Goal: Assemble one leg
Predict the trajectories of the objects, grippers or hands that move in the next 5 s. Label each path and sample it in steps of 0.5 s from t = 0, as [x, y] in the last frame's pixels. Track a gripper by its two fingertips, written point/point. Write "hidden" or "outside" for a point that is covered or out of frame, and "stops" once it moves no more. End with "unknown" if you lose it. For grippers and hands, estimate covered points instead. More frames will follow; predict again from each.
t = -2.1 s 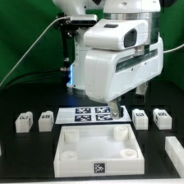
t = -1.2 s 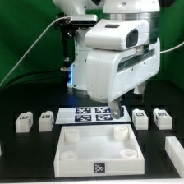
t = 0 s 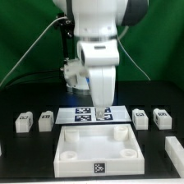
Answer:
white square tabletop: [99, 151] [99, 151] [99, 151] [100, 153] [110, 156] [126, 160] [137, 164] stops
gripper: [100, 118]/[95, 106] [97, 142]/[95, 126] [95, 138]/[94, 130] [95, 135]/[95, 134] [96, 136]/[96, 134] [118, 143]/[118, 141] [126, 144]/[125, 142] [126, 147]/[124, 140] [127, 153]/[123, 135] [127, 153]/[123, 135] [126, 135]/[130, 120]

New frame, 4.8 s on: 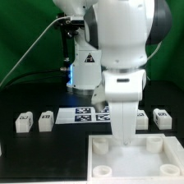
white table leg with tags: [162, 119] [162, 119] [162, 119] [162, 119] [162, 119] [162, 119] [162, 119] [164, 119] [166, 118] [164, 111] [161, 101]
gripper: [126, 149]/[125, 132] [141, 118]/[155, 106] [152, 111]/[178, 105] [157, 113]/[182, 108] [161, 112]/outside [159, 113]/outside [159, 120]/[182, 116] [161, 120]/[181, 117] [166, 119]/[177, 117] [166, 119]/[177, 117] [165, 106]/[178, 103]

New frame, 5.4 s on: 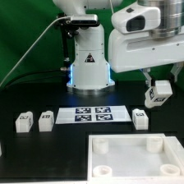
white table leg with tags: [158, 94] [138, 92] [121, 93] [132, 104] [156, 117] [170, 129] [176, 133] [172, 137] [174, 141] [176, 141] [176, 139]
gripper: [155, 84]/[169, 81] [152, 86]/[166, 83] [108, 78]/[125, 77] [119, 85]/[135, 83] [157, 111]/[174, 106] [164, 119]/[180, 114] [163, 118]/[180, 113] [161, 118]/[179, 113] [161, 124]/[178, 120] [164, 124]/[181, 120] [163, 123]/[180, 119]

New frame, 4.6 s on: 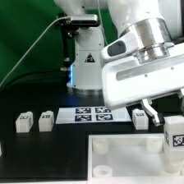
white table leg with tags: [176, 141] [176, 138] [175, 139] [169, 142] [172, 142] [168, 141] [167, 146] [169, 148] [171, 152] [173, 152] [173, 152]
gripper: [164, 124]/[181, 120] [164, 121]/[181, 117] [160, 122]/[177, 118] [154, 125]/[171, 121] [157, 125]/[174, 121] [154, 122]/[170, 118] [153, 129]/[169, 125] [156, 130]/[173, 125] [159, 136]/[176, 132] [150, 139]/outside [148, 139]/outside

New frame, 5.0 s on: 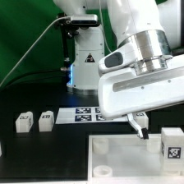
gripper: [148, 139]/outside [164, 131]/outside [155, 131]/outside [154, 130]/outside [153, 136]/outside [154, 141]/outside [163, 140]/[182, 138] [162, 137]/[177, 140] [168, 135]/[173, 141] [159, 136]/outside [149, 142]/outside

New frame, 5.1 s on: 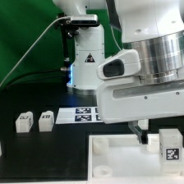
gripper: [149, 143]/outside [161, 141]/[181, 142] [163, 140]/[173, 145] [164, 139]/[169, 145] [160, 135]/outside [154, 143]/outside [161, 146]/outside [162, 143]/[178, 147] [170, 143]/[177, 149] [158, 141]/outside [153, 146]/outside

